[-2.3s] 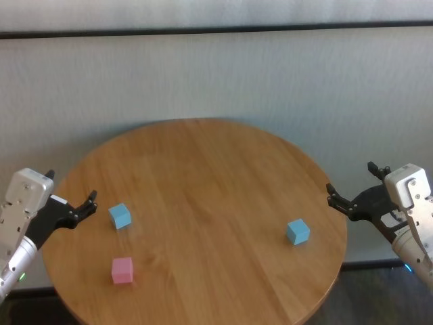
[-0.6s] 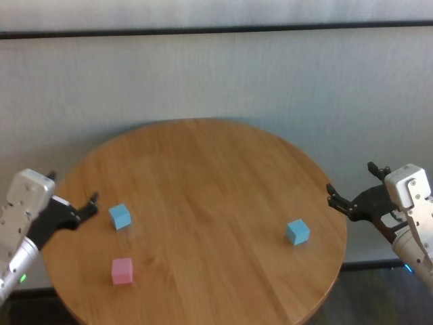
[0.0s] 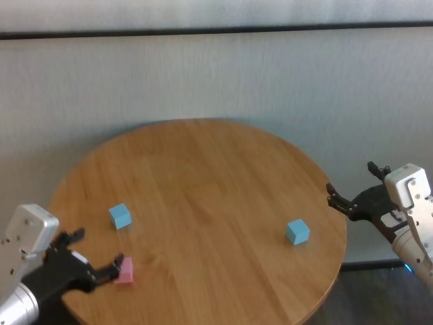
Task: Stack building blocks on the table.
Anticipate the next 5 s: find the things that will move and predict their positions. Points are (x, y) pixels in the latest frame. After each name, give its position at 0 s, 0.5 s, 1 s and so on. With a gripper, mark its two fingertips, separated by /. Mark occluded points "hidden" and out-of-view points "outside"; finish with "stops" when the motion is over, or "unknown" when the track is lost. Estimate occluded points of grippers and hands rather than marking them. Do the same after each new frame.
robot's left gripper: (87, 220)/(124, 244) (104, 251)/(139, 275) (109, 258)/(144, 283) (111, 263)/(145, 287) (109, 261)/(142, 285) (107, 257)/(141, 280) (108, 254)/(142, 275) (108, 251)/(142, 272) (107, 248)/(141, 268) (106, 248)/(140, 267) (108, 249)/(138, 266)

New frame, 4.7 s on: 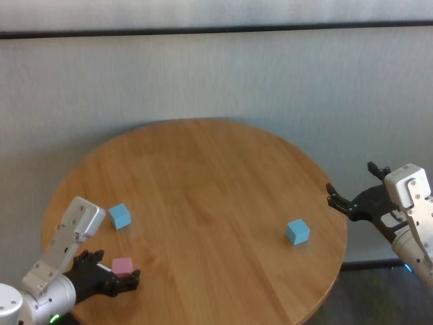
pink cube: (122, 270) (120, 267) (118, 266) (118, 266) (125, 260) (151, 249) (173, 248) (186, 252) (200, 256) (204, 266) (205, 269)
robot's left gripper: (106, 248)/(139, 267) (110, 250)/(136, 265) (114, 252)/(133, 263) (114, 252)/(133, 263) (122, 246)/(140, 257) (150, 233)/(166, 248) (183, 232)/(197, 249) (204, 239)/(217, 257) (207, 242)/(221, 260) (205, 240)/(222, 262) (199, 220)/(224, 248)

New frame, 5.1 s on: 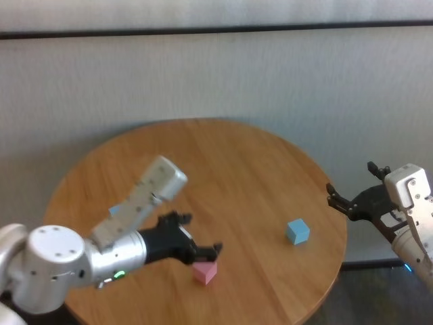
robot's left gripper: (195, 213)/(223, 240) (137, 172)/(174, 191) (53, 155)/(98, 168) (38, 154)/(84, 167) (44, 155)/(90, 168) (47, 156)/(92, 169) stops
robot's right gripper: (328, 183)/(366, 164) (328, 183)/(366, 164) (328, 183)/(366, 164) (324, 185)/(362, 166) (302, 199)/(338, 184) (285, 213)/(322, 203) (287, 223)/(324, 213) (286, 228)/(322, 219) (281, 229)/(316, 220) stops

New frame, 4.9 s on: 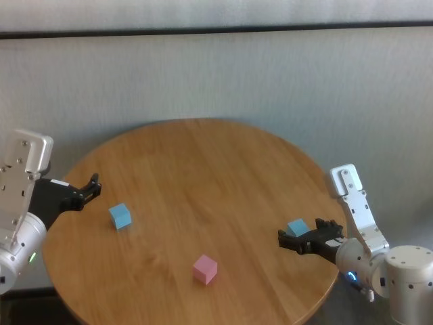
light blue cube: (298, 232) (298, 231) (299, 231) (295, 228) (274, 216) (249, 222) (223, 233) (212, 243) (211, 254) (209, 258) (208, 257)
robot's right gripper: (279, 230)/(313, 221) (281, 229)/(311, 221) (287, 227)/(306, 222) (289, 226)/(302, 222) (270, 215)/(282, 209) (239, 210)/(250, 201) (214, 226)/(224, 216) (202, 249)/(212, 238) (201, 260)/(211, 249) stops

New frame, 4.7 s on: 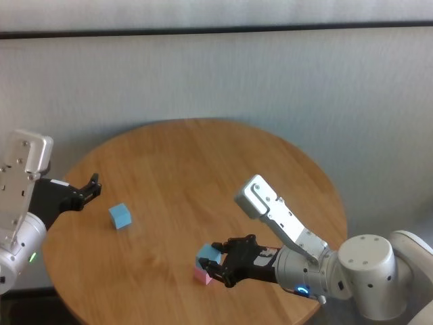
robot's left gripper: (48, 156)/(94, 169) (48, 156)/(94, 169) (48, 156)/(94, 169) (48, 156)/(94, 169) (48, 156)/(94, 169) (48, 156)/(94, 169) (48, 156)/(94, 169) (48, 156)/(94, 169) (58, 157)/(101, 171) (80, 166)/(120, 184) (95, 176)/(130, 196)
robot's right gripper: (200, 260)/(210, 249) (200, 258)/(209, 247) (200, 257)/(209, 246) (199, 257)/(209, 246) (196, 261)/(212, 242) (198, 240)/(223, 215) (240, 179)/(273, 156) (278, 151)/(316, 130) stops

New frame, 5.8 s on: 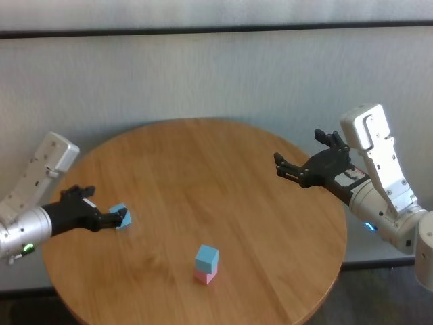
robot's left gripper: (98, 184)/(128, 204) (108, 187)/(136, 209) (110, 188)/(137, 210) (111, 194)/(138, 215) (111, 198)/(138, 219) (112, 196)/(138, 218) (110, 197)/(136, 218) (109, 198)/(136, 218) (109, 199)/(135, 219) stops

